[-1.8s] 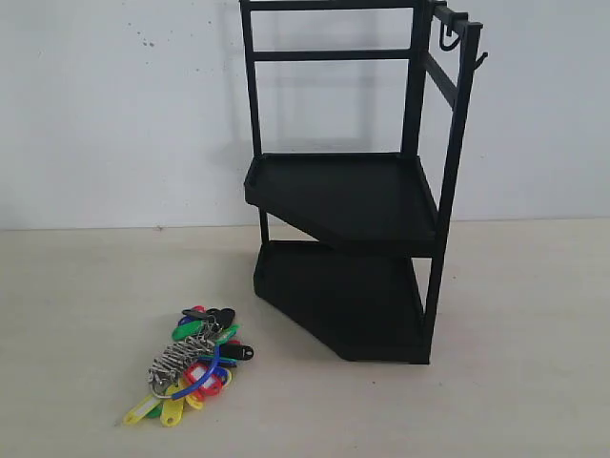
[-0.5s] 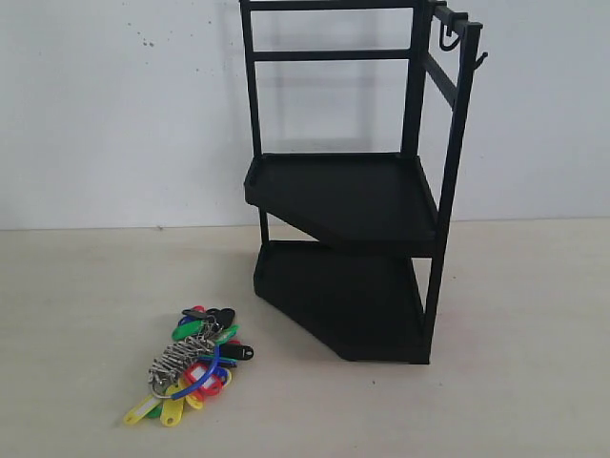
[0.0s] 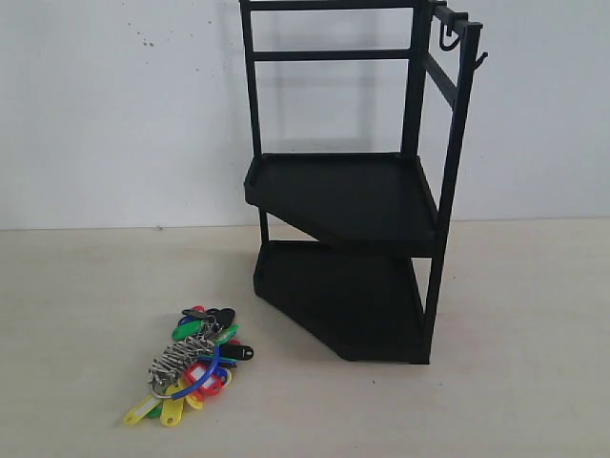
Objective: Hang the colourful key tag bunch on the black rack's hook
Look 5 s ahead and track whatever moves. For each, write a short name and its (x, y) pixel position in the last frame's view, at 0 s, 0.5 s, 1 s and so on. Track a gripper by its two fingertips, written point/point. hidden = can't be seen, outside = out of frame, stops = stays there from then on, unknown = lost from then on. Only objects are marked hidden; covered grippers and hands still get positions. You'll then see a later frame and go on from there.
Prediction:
colourful key tag bunch: (191, 364) (191, 364) (191, 364) (191, 364) (191, 364) (191, 364) (191, 364) (191, 364) (191, 364) (181, 364) (178, 364)
robot's right gripper: outside (517, 354)/(518, 355) (387, 361)/(388, 361) (271, 355)/(272, 355) (171, 337)/(217, 345) (184, 369)/(212, 382) (189, 374)/(229, 393) (177, 351)/(214, 370) (178, 358)/(214, 377) (170, 357)/(203, 379) (178, 362)/(195, 373)

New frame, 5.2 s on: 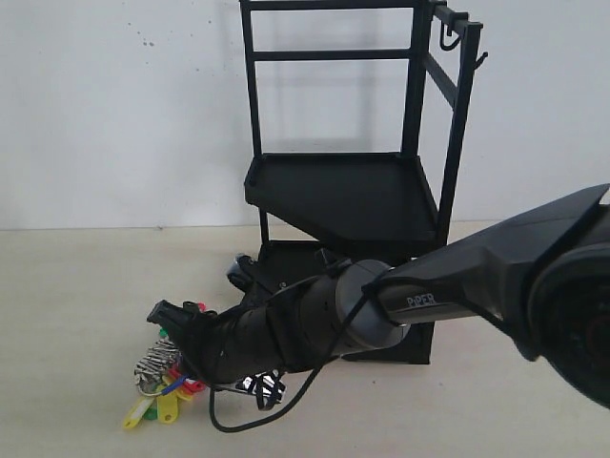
colourful key tag bunch: (177, 364) (150, 340) (147, 267) (227, 174) (437, 94) (408, 229) (466, 224) (524, 219) (567, 211) (549, 189) (532, 167)
robot's right gripper: (185, 366)/(188, 368) (167, 340)/(171, 341) (150, 215)/(155, 215) (270, 124)/(275, 124) (498, 42)/(503, 44) (469, 162)/(474, 162) (454, 171)/(459, 171) (526, 195)/(530, 195) outside (559, 82)/(564, 80) (593, 99)/(597, 99)

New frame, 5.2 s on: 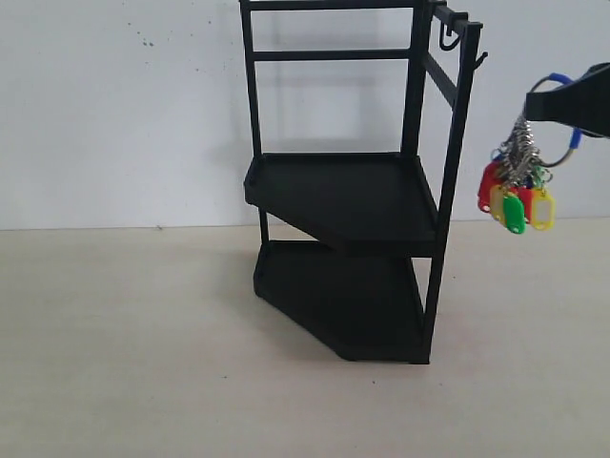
colourful key tag bunch: (525, 158) (484, 139) (459, 130) (455, 142) (452, 153) stops
robot's right gripper: (550, 93)/(554, 92) (503, 54)/(507, 53) (489, 56)/(493, 56) (486, 78)/(491, 77) (496, 52)/(557, 51) outside outside outside outside outside outside

